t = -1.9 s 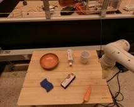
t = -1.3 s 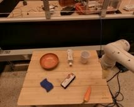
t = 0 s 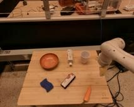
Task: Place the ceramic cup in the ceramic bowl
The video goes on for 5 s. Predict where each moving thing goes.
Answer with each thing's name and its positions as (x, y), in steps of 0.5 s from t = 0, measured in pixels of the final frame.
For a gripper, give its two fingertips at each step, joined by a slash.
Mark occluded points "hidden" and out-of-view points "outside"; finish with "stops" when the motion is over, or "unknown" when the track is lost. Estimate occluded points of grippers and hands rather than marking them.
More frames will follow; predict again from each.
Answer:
translucent white cup: (85, 57) (85, 57) (85, 57) (85, 57) (85, 57) (83, 57) (76, 55) (69, 54) (61, 52) (54, 51) (53, 52)
white bottle: (70, 57) (70, 57) (70, 57) (70, 57) (70, 57) (70, 57) (70, 57) (67, 57) (63, 56) (60, 56) (60, 56)
robot's right gripper: (101, 75)/(97, 61) (96, 67)/(91, 55) (93, 69)/(87, 57) (90, 66)/(84, 55) (88, 65)/(82, 55) (85, 61)/(83, 57) (79, 56)/(79, 55) (67, 52)/(66, 52) (60, 52)/(60, 51) (56, 53)/(56, 52) (55, 54)/(55, 53)

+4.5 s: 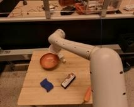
translucent white cup: (54, 51) (53, 52) (52, 53) (51, 53) (52, 54) stops
robot's right gripper: (56, 53)/(56, 52) (55, 54)/(55, 53) (55, 54)/(54, 53) (54, 55)/(53, 54) (54, 55)/(53, 54) stops

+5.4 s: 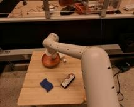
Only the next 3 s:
robot's right gripper: (53, 55)/(52, 54) (52, 55)/(52, 54) (52, 55)/(52, 54) (52, 56)/(51, 54) (52, 56)/(51, 54) (54, 58)/(49, 52) (55, 59)/(48, 50)

